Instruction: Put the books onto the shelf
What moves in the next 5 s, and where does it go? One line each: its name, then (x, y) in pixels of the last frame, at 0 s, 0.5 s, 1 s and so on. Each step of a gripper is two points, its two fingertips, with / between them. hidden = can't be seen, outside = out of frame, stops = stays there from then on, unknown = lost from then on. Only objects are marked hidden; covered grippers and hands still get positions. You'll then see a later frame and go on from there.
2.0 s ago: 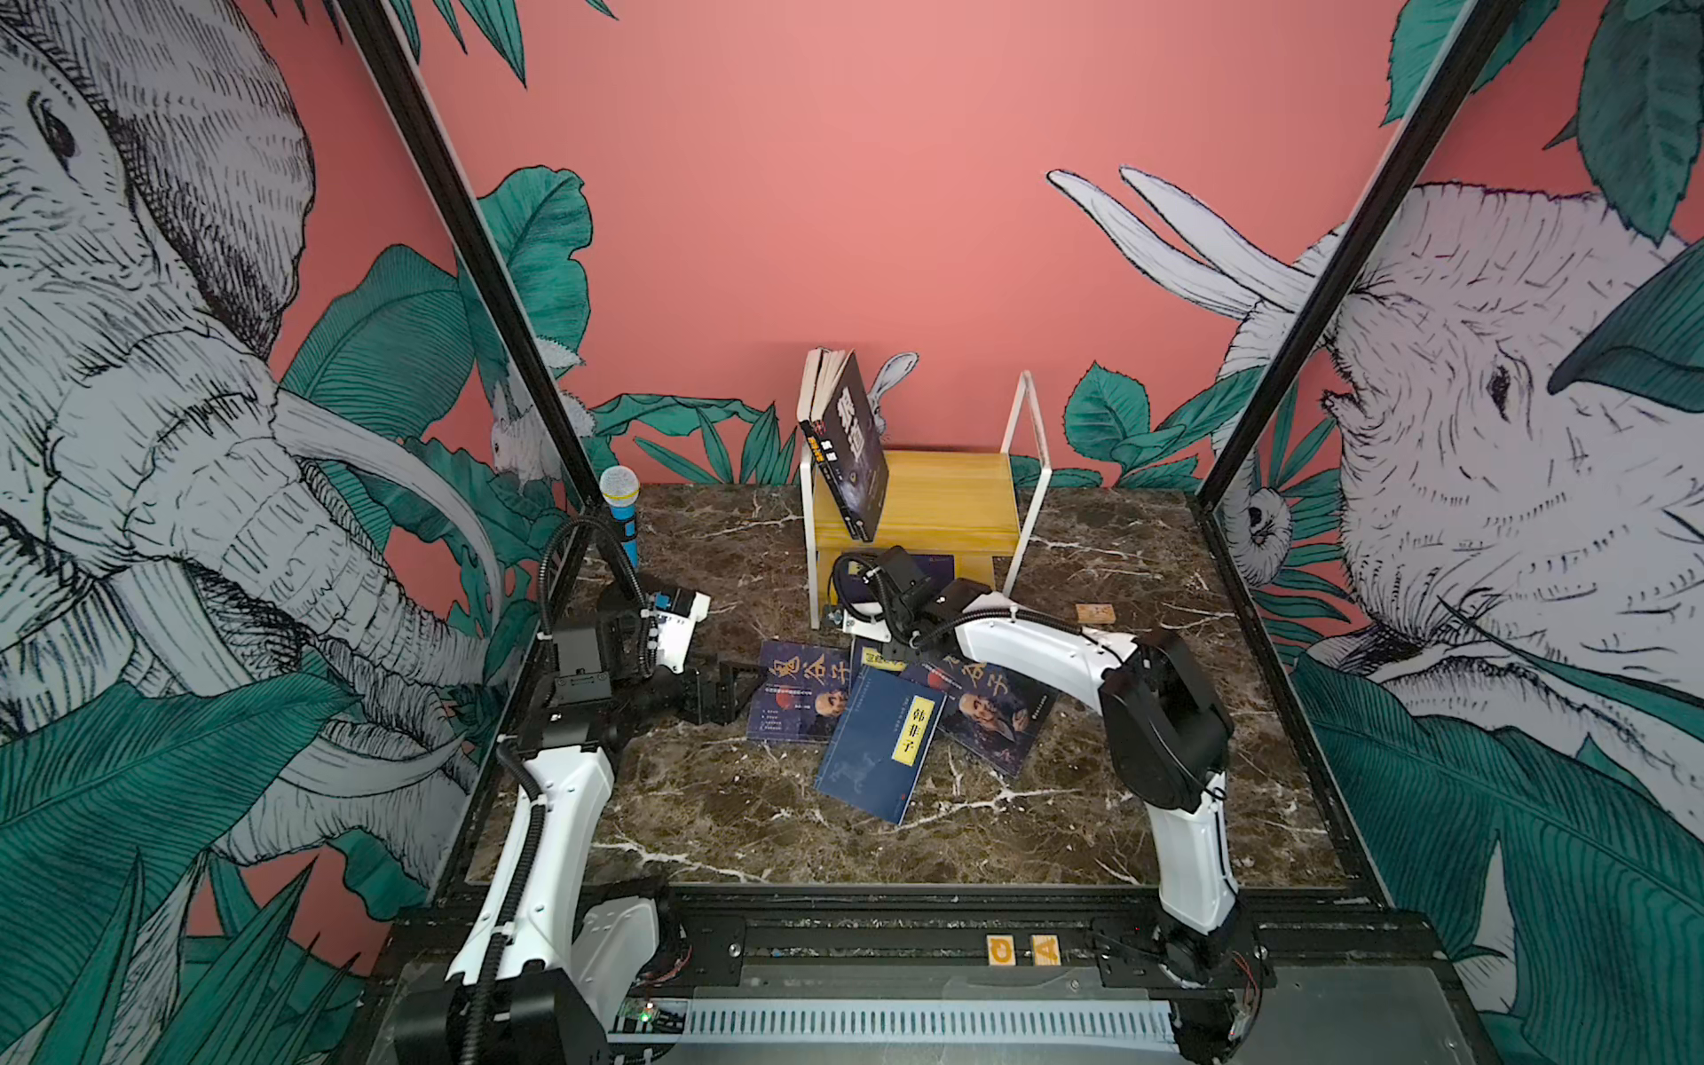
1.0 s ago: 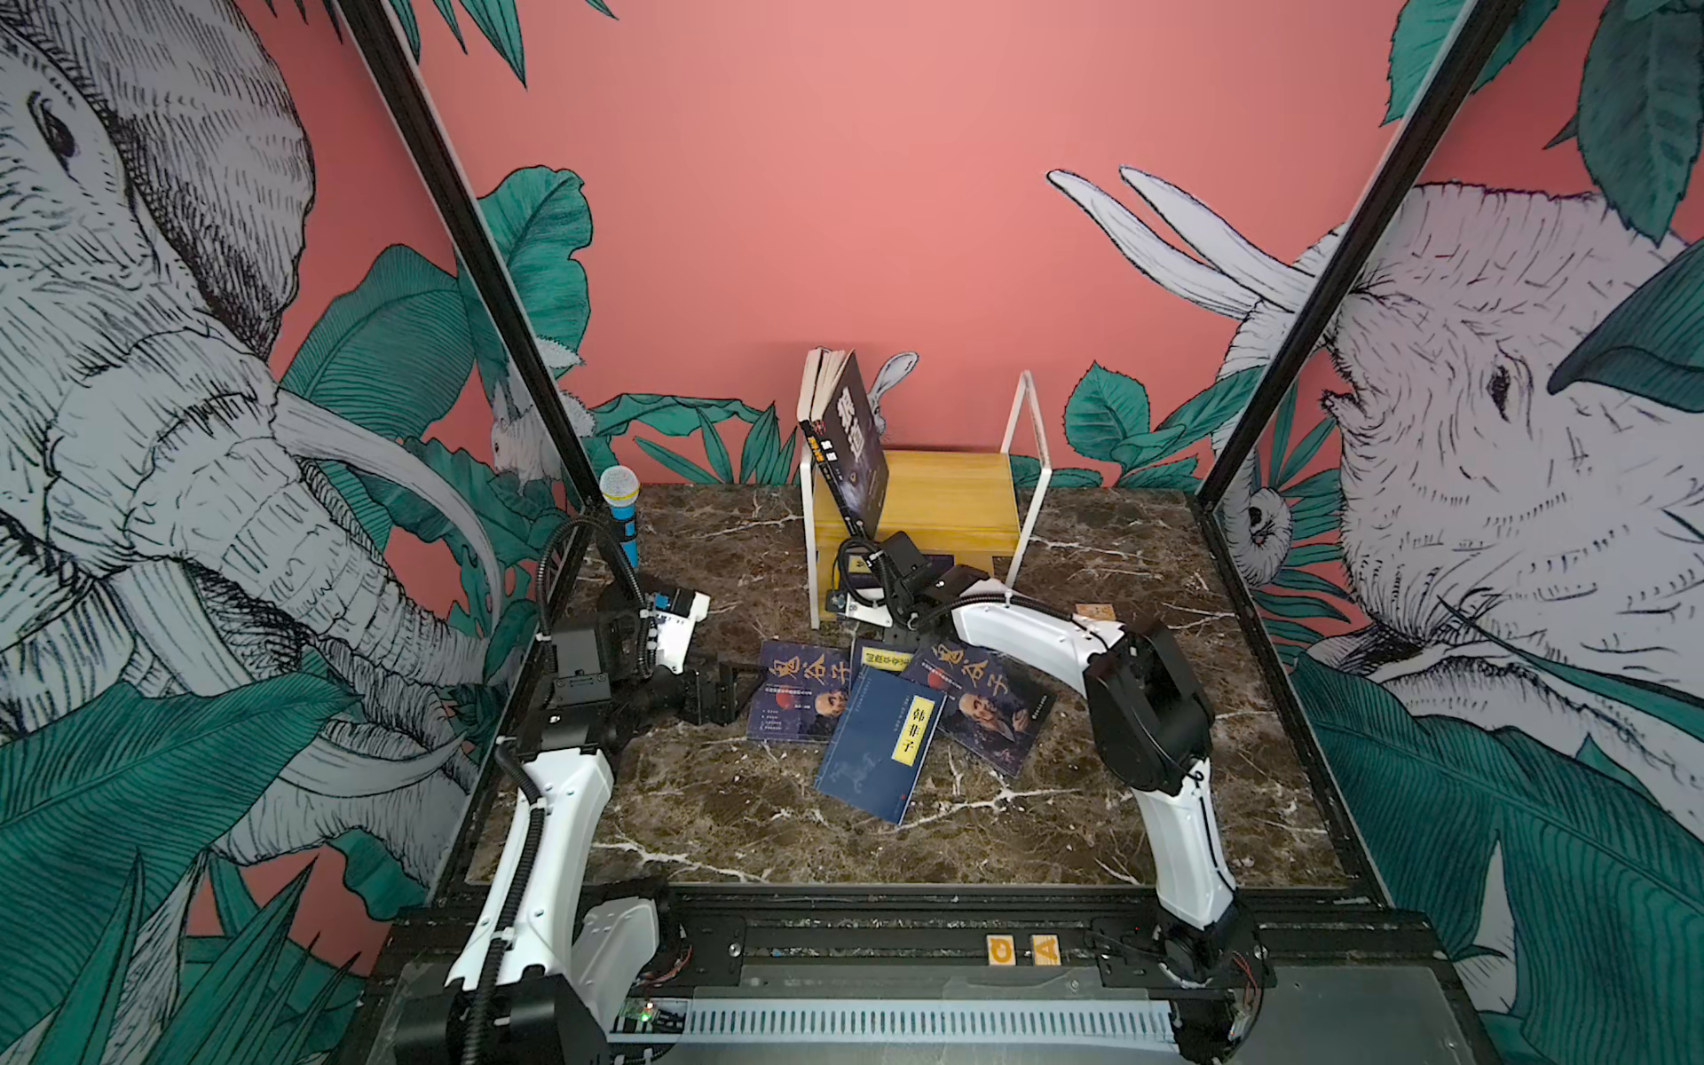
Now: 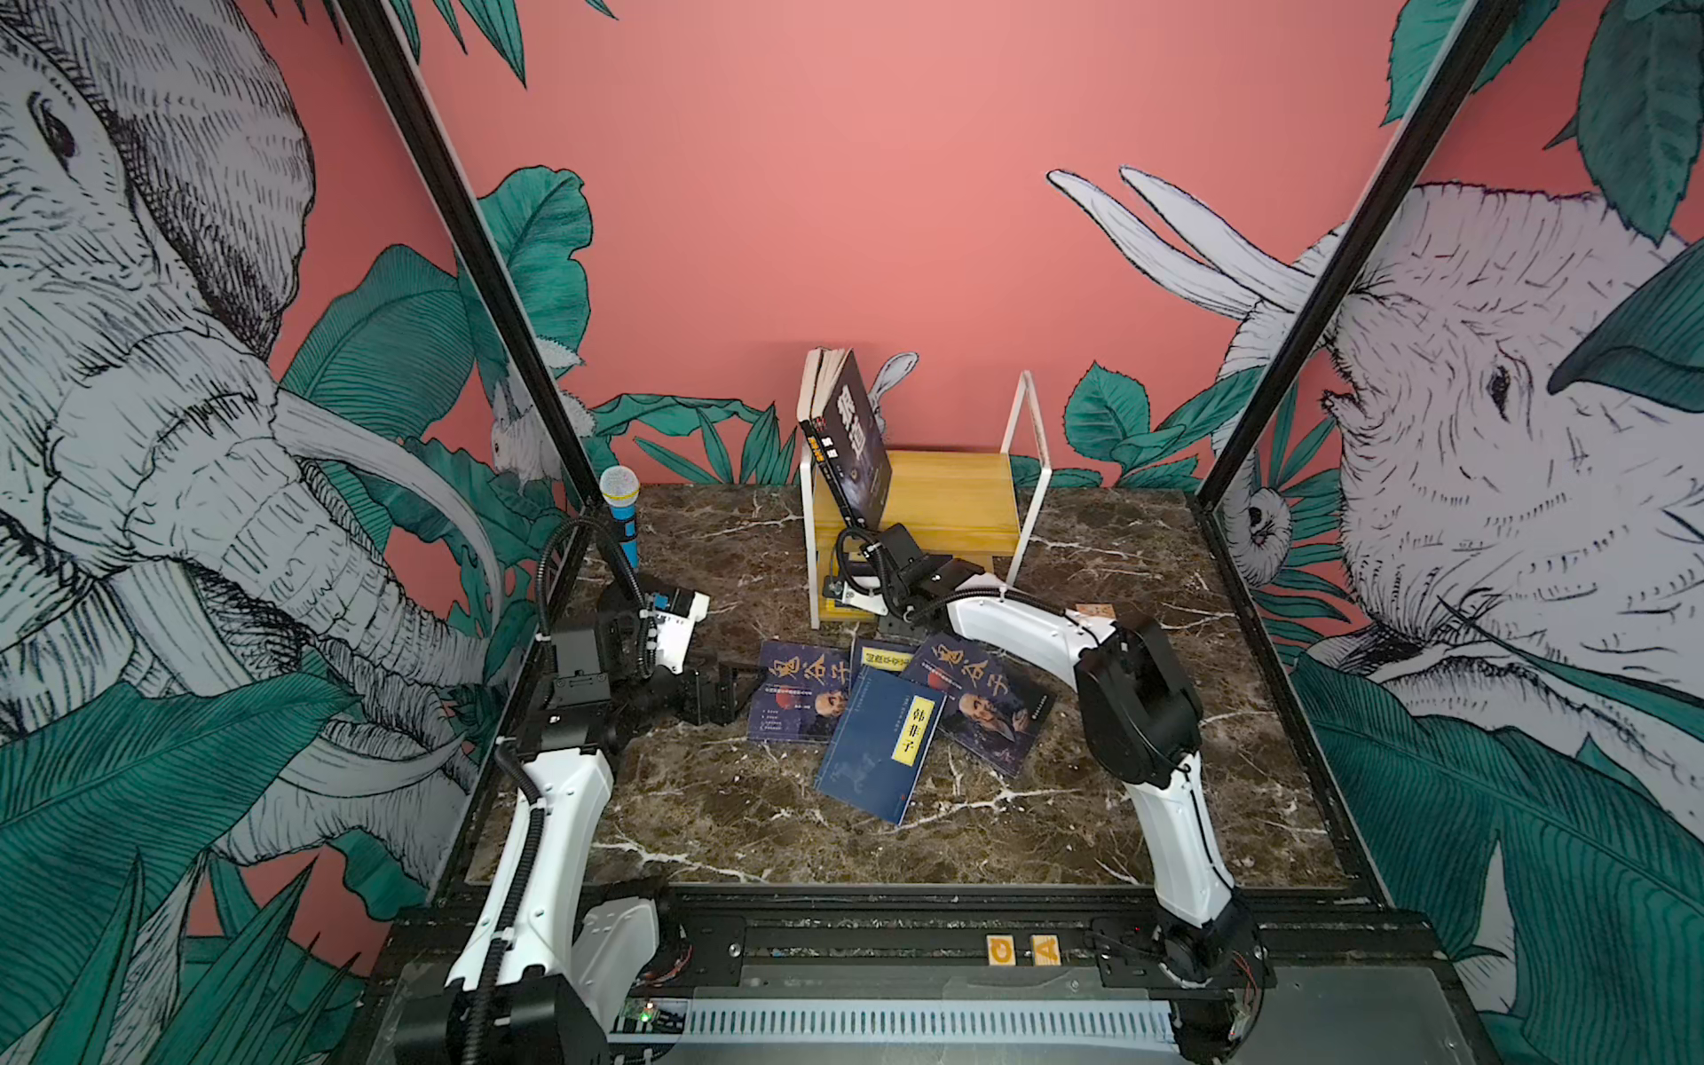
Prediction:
left gripper: (764, 671)/(745, 703) (764, 671)/(745, 703) (764, 671)/(745, 703) (764, 671)/(745, 703) (779, 671)/(763, 700) (810, 683)/(794, 710) (832, 702)/(819, 721) (843, 695)/(830, 714) (858, 691)/(847, 709) stops
right gripper: (844, 564)/(860, 554) (842, 564)/(857, 554) (841, 566)/(857, 555) (841, 567)/(857, 556) (906, 647)/(924, 629) (955, 732)/(969, 711) (914, 765)/(922, 746) stops

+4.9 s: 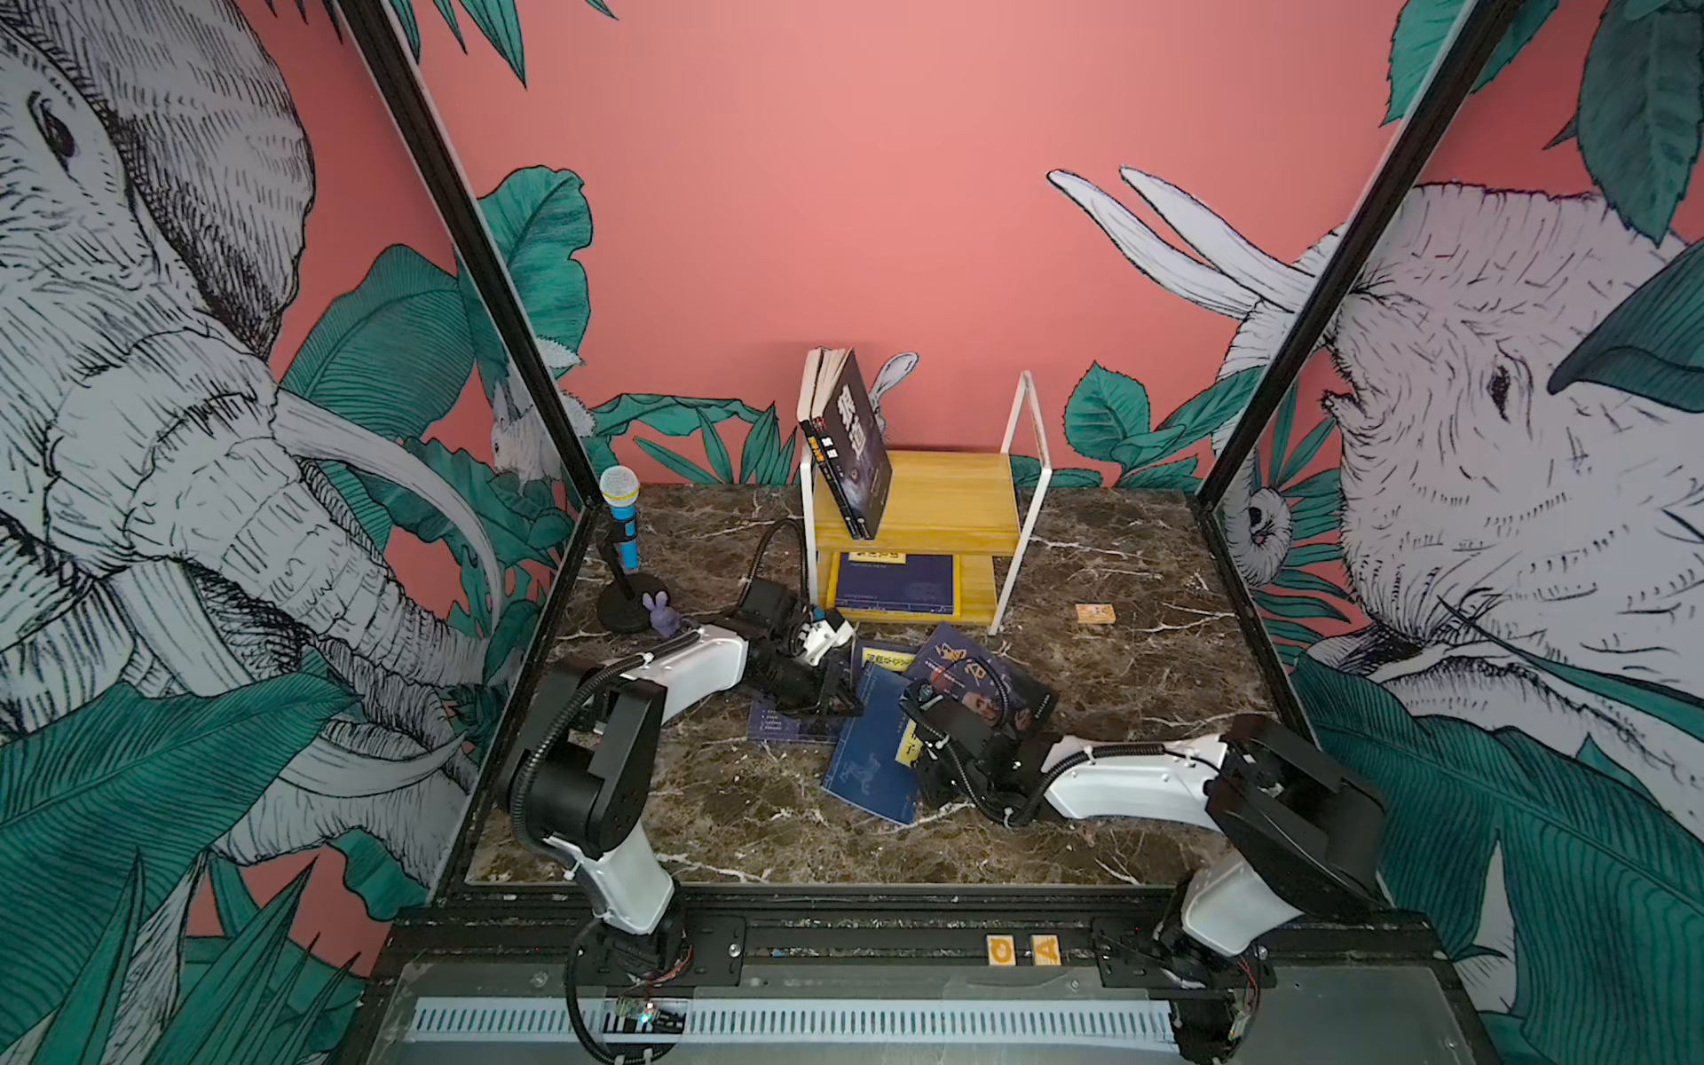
blue book with yellow label: (881, 743) (841, 707) (770, 661) (747, 625) (725, 627) (772, 650) (799, 645) (803, 645) (794, 672) stops
left gripper: (868, 695)/(857, 714) (816, 676)/(808, 689) (742, 645)/(734, 658) (704, 634)/(701, 650) (684, 636)/(684, 652) (710, 619)/(705, 652) (737, 612)/(728, 638) (754, 619)/(743, 631) (762, 634)/(751, 645) stops
right gripper: (911, 767)/(919, 751) (875, 753)/(884, 735) (792, 722)/(806, 704) (718, 723)/(731, 702) (704, 720)/(717, 696) (766, 715)/(789, 695) (808, 709)/(837, 694) (827, 714)/(865, 706) (838, 736)/(889, 742) (828, 720)/(872, 740) (794, 688)/(822, 719)

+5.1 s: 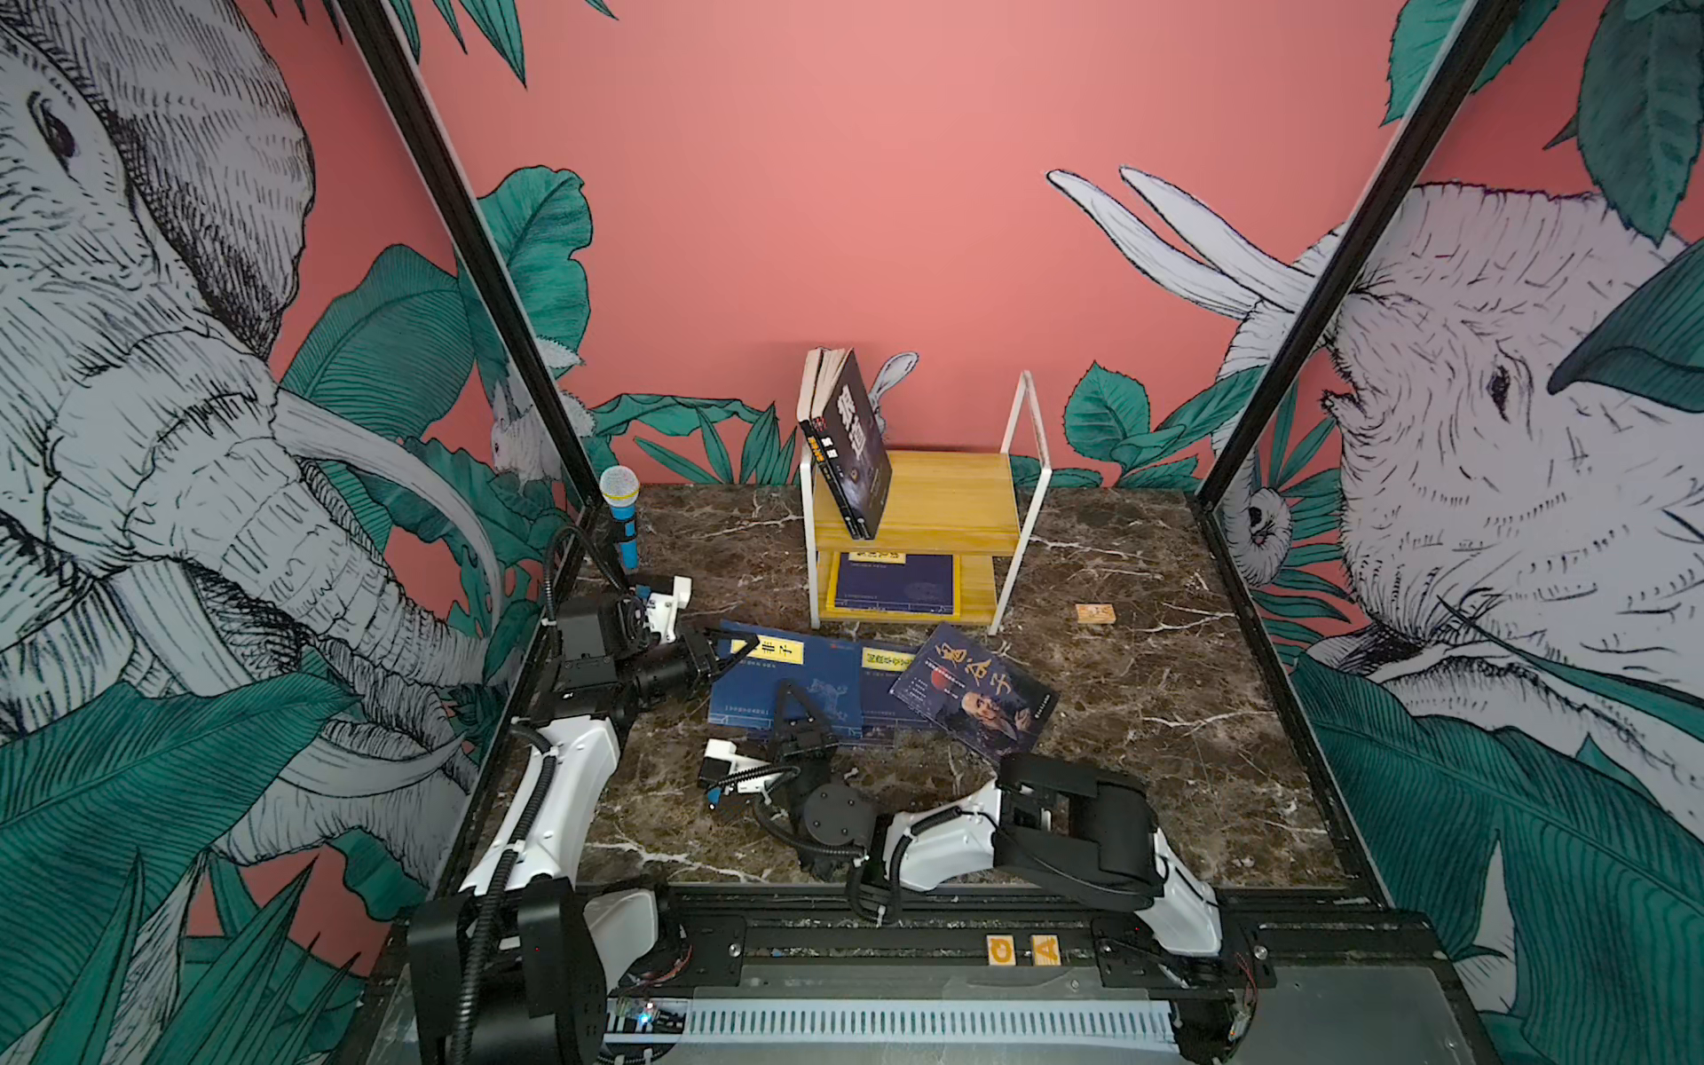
blue book with yellow label: (788, 682) (809, 676) (879, 658) (889, 623) (896, 594) (892, 601) (894, 602) (895, 591) stops
right gripper: (788, 684)/(815, 716) (807, 682)/(825, 714) (873, 660)/(887, 687) (885, 628)/(895, 651) (893, 597)/(901, 619) (889, 604)/(902, 615) (877, 597)/(893, 603) (855, 576)/(873, 573) (849, 569)/(867, 563) stops

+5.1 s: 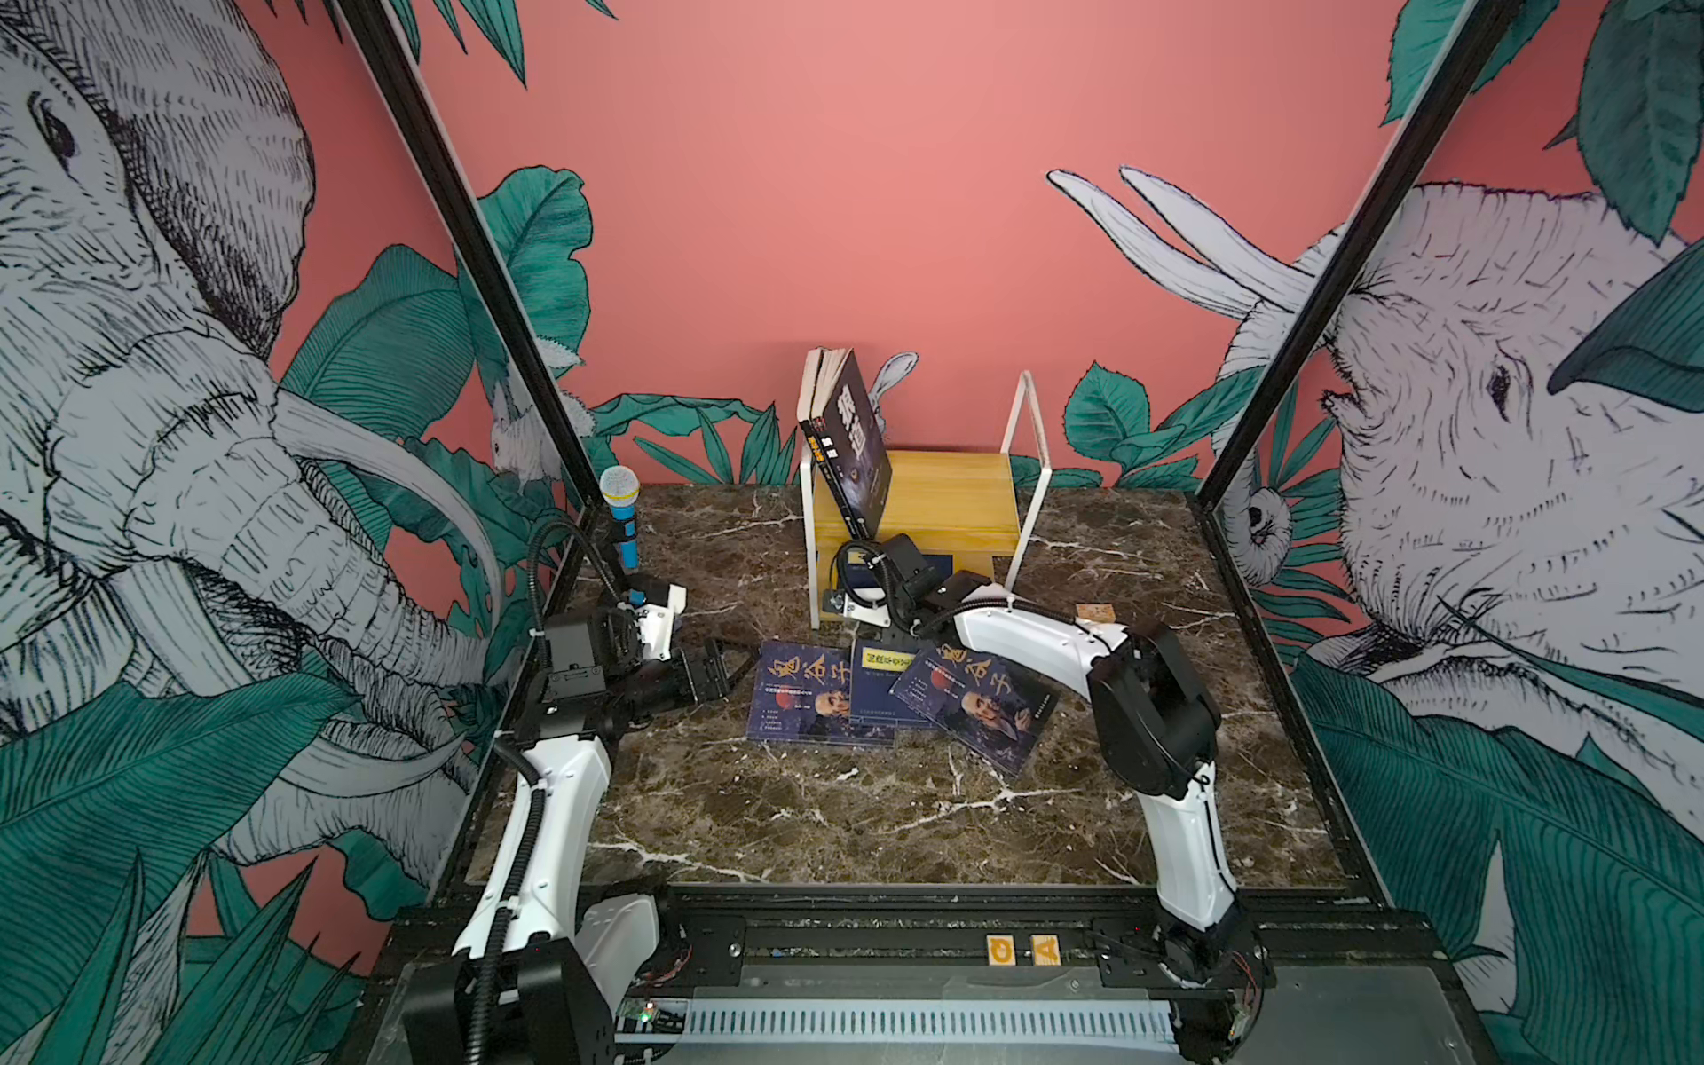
right gripper: (849, 567)/(865, 559) (845, 567)/(860, 558) (835, 566)/(851, 555) (831, 570)/(847, 559) (831, 570)/(847, 559) (837, 568)/(853, 558) (872, 569)/(889, 558) (895, 570)/(914, 559) stops

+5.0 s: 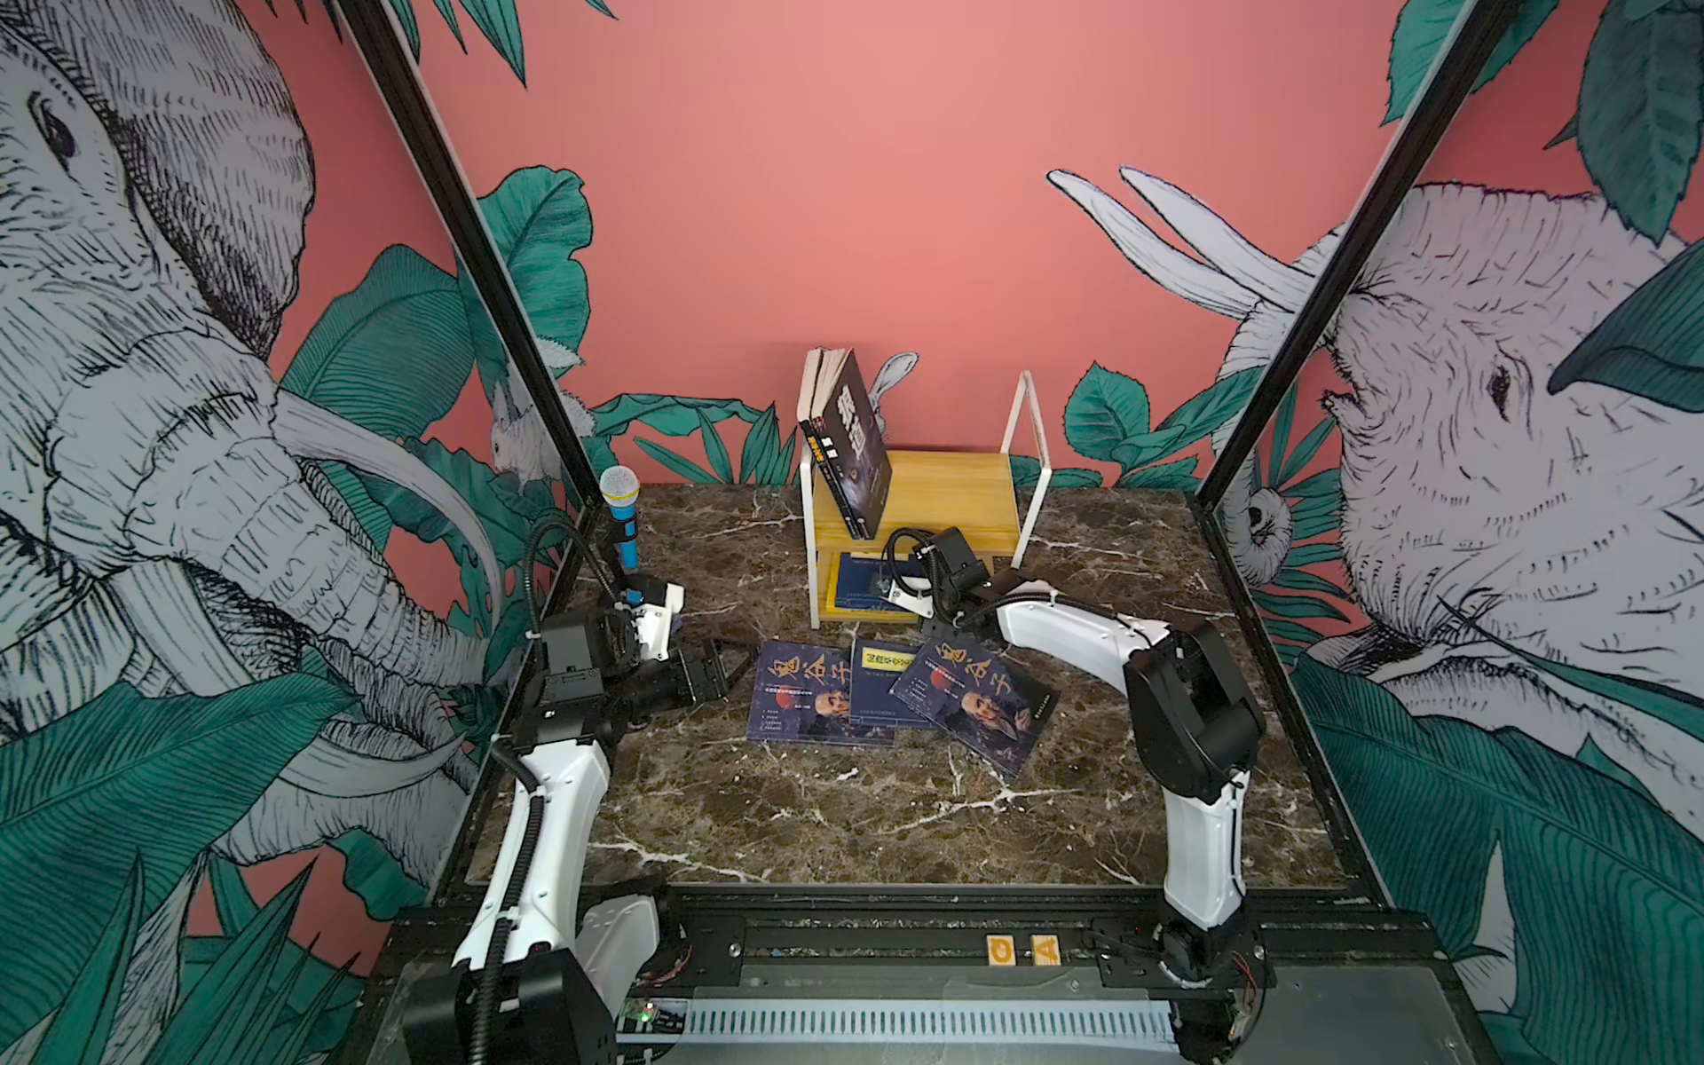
left gripper: (759, 647)/(740, 679) (759, 647)/(740, 679) (759, 647)/(740, 679) (759, 647)/(740, 679) (759, 647)/(740, 679) (759, 647)/(740, 679) (759, 647)/(740, 679) (759, 647)/(740, 679) (761, 645)/(742, 677) (808, 651)/(790, 681) (883, 657)/(868, 681)
right gripper: (905, 567)/(924, 556) (903, 564)/(921, 554) (844, 570)/(863, 559) (840, 568)/(859, 558) (836, 567)/(855, 556) (836, 567)/(855, 556) (836, 567)/(855, 556) (836, 567)/(855, 556) (838, 577)/(857, 564) (893, 645)/(913, 626) (1010, 718)/(1023, 696)

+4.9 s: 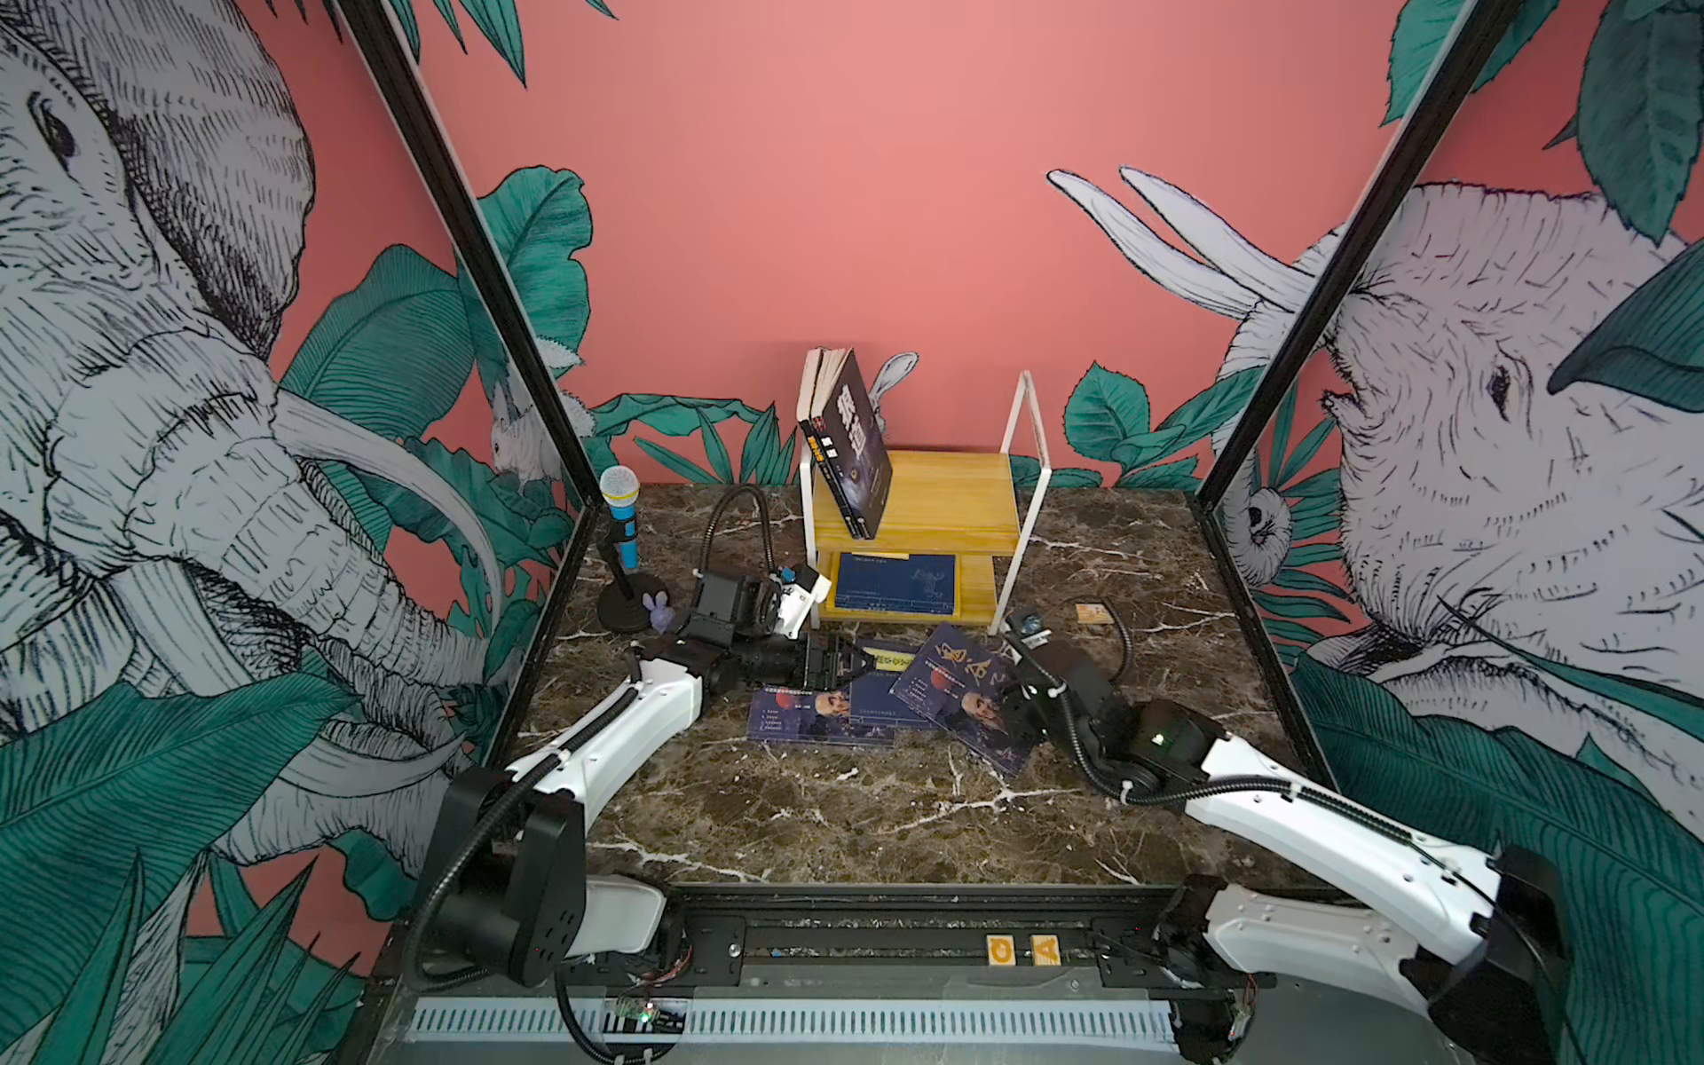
purple book with portrait cover: (975, 700) (975, 700) (973, 698) (970, 695) (975, 698) (975, 703) (967, 703) (921, 647) stops
left gripper: (876, 655)/(860, 679) (913, 666)/(900, 690) (924, 669)/(910, 689) (936, 672)/(923, 687) (941, 679)/(928, 692) (934, 692)/(924, 706) (929, 692)/(921, 706) (881, 655)/(873, 666) (879, 652)/(870, 664) (878, 649)/(868, 662) (868, 634)/(849, 658)
right gripper: (1004, 714)/(1017, 692) (1036, 735)/(1046, 711) (1029, 738)/(1039, 717) (1026, 735)/(1037, 715) (1030, 740)/(1041, 722) (1028, 753)/(1038, 735) (1022, 745)/(1036, 724) (958, 732)/(988, 708) (943, 706)/(969, 703) (928, 679)/(950, 699) (919, 658)/(934, 695)

